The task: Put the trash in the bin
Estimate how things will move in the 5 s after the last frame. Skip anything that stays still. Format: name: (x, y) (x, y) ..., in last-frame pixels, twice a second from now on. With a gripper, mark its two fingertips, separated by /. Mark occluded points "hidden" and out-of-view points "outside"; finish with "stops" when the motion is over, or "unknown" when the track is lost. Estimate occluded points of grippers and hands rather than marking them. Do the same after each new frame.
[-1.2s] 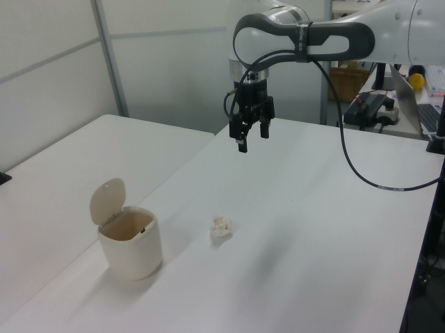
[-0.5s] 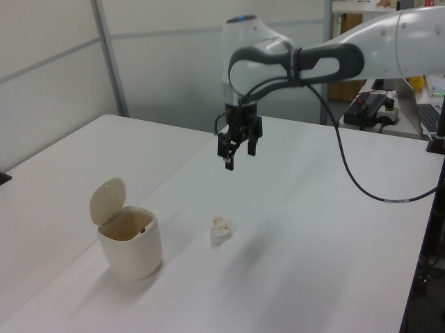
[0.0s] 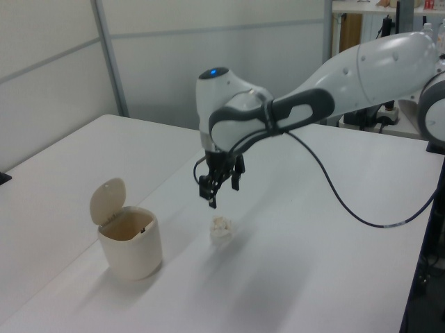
crumpled white paper ball: (221, 228) (222, 227) (222, 227) (219, 222) (199, 209) (168, 194) (147, 212) (136, 234) (135, 240) (134, 242) hidden
gripper: (235, 191)/(214, 207) (232, 209)/(212, 226) (233, 222)/(215, 240) (226, 229)/(218, 236) (206, 202)/(202, 204) (168, 196)/(164, 197) (146, 214)/(142, 215) (153, 208)/(132, 211) (163, 208)/(129, 213) (207, 196)/(179, 211) (245, 167)/(223, 184)

